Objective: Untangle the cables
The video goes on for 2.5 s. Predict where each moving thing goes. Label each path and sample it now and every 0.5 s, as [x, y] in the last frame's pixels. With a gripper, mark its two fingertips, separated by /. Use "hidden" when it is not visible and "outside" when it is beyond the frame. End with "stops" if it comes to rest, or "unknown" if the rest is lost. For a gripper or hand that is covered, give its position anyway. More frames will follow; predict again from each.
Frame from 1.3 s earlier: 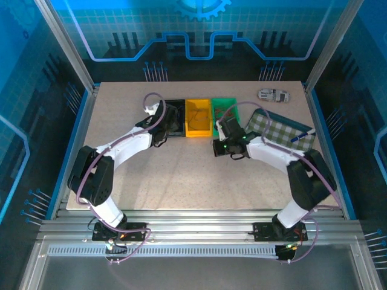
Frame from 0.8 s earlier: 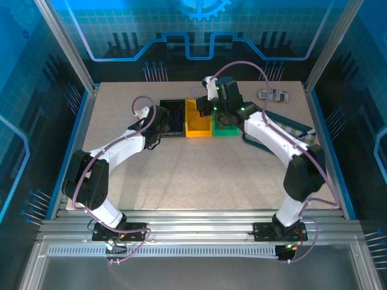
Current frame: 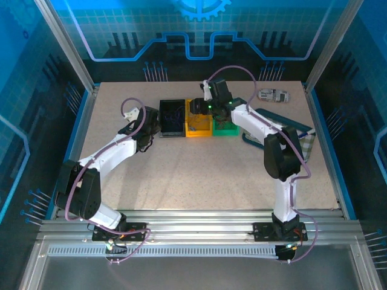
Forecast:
robot's left gripper: [143, 130]/[152, 123] [126, 134]/[136, 126] [98, 150]/[116, 137] [101, 153]/[121, 143] [119, 139]/[140, 135] [122, 135]/[142, 132]
robot's right gripper: [192, 107]/[201, 106] [240, 115]/[254, 117] [257, 142]/[275, 142] [251, 140]/[271, 138] [250, 136]/[270, 134] [248, 136]/[269, 133]

